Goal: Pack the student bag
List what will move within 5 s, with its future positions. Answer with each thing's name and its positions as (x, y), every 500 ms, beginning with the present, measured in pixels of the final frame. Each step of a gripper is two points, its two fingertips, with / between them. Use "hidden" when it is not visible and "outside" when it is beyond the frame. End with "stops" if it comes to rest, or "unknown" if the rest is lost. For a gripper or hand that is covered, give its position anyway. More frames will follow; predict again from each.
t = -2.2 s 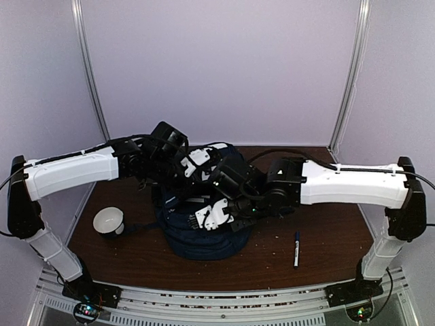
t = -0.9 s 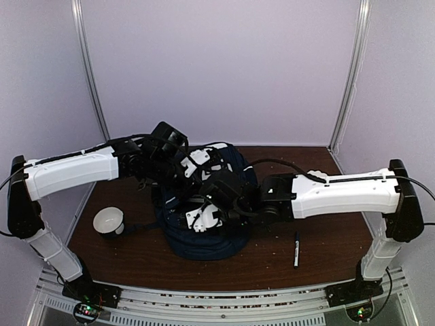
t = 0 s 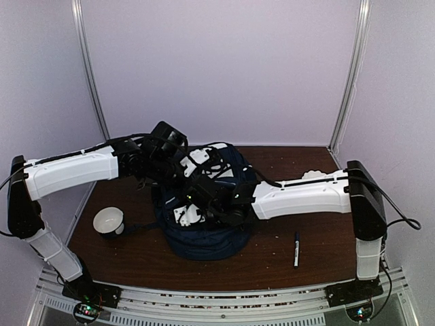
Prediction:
white marker with blue cap: (296, 249) (296, 249) (296, 249) (296, 249) (296, 249) (294, 250) (286, 251) (279, 252) (276, 252) stops
robot's right gripper: (202, 205)/(202, 205) (215, 211)/(215, 209) (269, 249)/(265, 240) (309, 257)/(302, 245) (305, 257)/(297, 246) (295, 252)/(292, 247) (279, 254)/(278, 252) (278, 255)/(276, 248) (281, 257)/(279, 250) (282, 256)/(281, 253) (274, 251)/(274, 249)

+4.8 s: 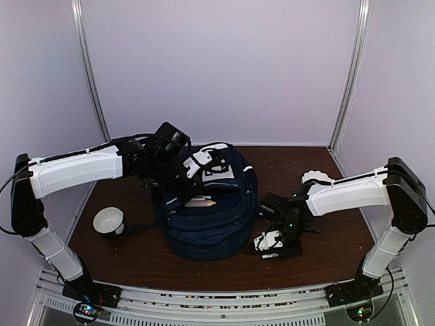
white marker with blue cap: (277, 255) hidden hidden hidden hidden hidden hidden hidden hidden (192, 209) hidden
robot's left gripper: (205, 192)/(206, 192) (205, 192)/(206, 192) (205, 192)/(206, 192) (205, 191)/(205, 191) (205, 191)/(205, 191) (205, 191)/(205, 191) (205, 191)/(205, 191) (203, 189)/(203, 189) (204, 190)/(205, 191) (206, 191)/(209, 195) (185, 185)/(195, 198)
robot's right gripper: (282, 255)/(282, 253) (243, 238)/(243, 236) (216, 219)/(215, 216) (208, 209)/(207, 206) (209, 211)/(207, 200) (208, 215)/(206, 207) (205, 209)/(205, 208) (205, 205)/(205, 202) (208, 215)/(207, 208) (235, 242)/(233, 233) (260, 203)/(261, 194)

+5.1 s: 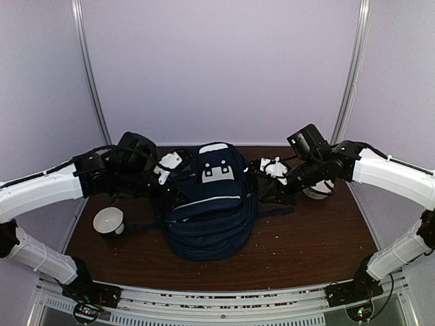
navy blue backpack: (206, 202) (206, 202) (206, 202) (206, 202) (206, 202) (207, 201) (207, 201) (209, 201) (216, 198) stops
robot's left gripper: (179, 189)/(189, 201) (164, 214)/(175, 226) (170, 219)/(180, 230) (168, 217)/(179, 229) (164, 222)/(175, 233) (171, 224)/(177, 231) (172, 225)/(172, 226) (183, 234)/(183, 235) (218, 229)/(218, 229) (212, 211)/(219, 219) (185, 208)/(194, 217)
robot's right gripper: (260, 201)/(261, 193) (259, 207)/(260, 199) (259, 208)/(260, 200) (259, 210)/(260, 201) (258, 211)/(259, 203) (258, 214)/(258, 205) (258, 215)/(258, 207) (257, 217)/(258, 209) (256, 216)/(257, 209) (250, 221)/(252, 214) (225, 238)/(230, 229)

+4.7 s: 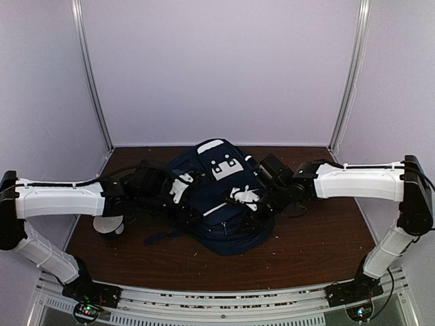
robot's left gripper: (194, 209)/(203, 217) (180, 207)/(189, 215) (180, 207)/(189, 215) (195, 216)/(202, 228) (214, 218)/(218, 231) (217, 221)/(218, 222) (217, 222)/(217, 222) (216, 220)/(217, 221) (197, 215)/(197, 215) (182, 208)/(189, 221) (211, 208)/(216, 220)
robot's right gripper: (239, 231)/(241, 224) (221, 239)/(226, 231) (223, 235)/(224, 234) (227, 231)/(228, 230) (229, 230)/(229, 229) (230, 228)/(233, 226) (230, 225)/(231, 224) (254, 213)/(255, 212) (251, 215)/(251, 214) (230, 222)/(231, 221) (230, 223)/(231, 222)

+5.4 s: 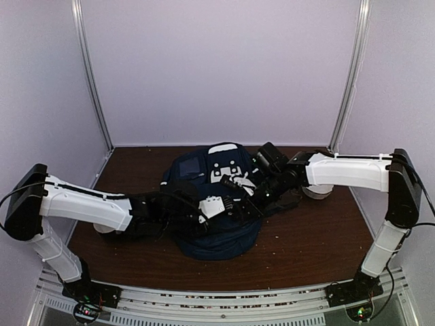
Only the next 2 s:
robot's left gripper: (216, 214)/(216, 215) (215, 214)/(215, 215) (215, 214)/(215, 215) (209, 210)/(213, 218) (175, 155)/(192, 173)
robot's right gripper: (235, 218)/(235, 217) (254, 211)/(255, 210) (256, 206)/(256, 206) (260, 201)/(264, 198) (291, 158)/(299, 151)

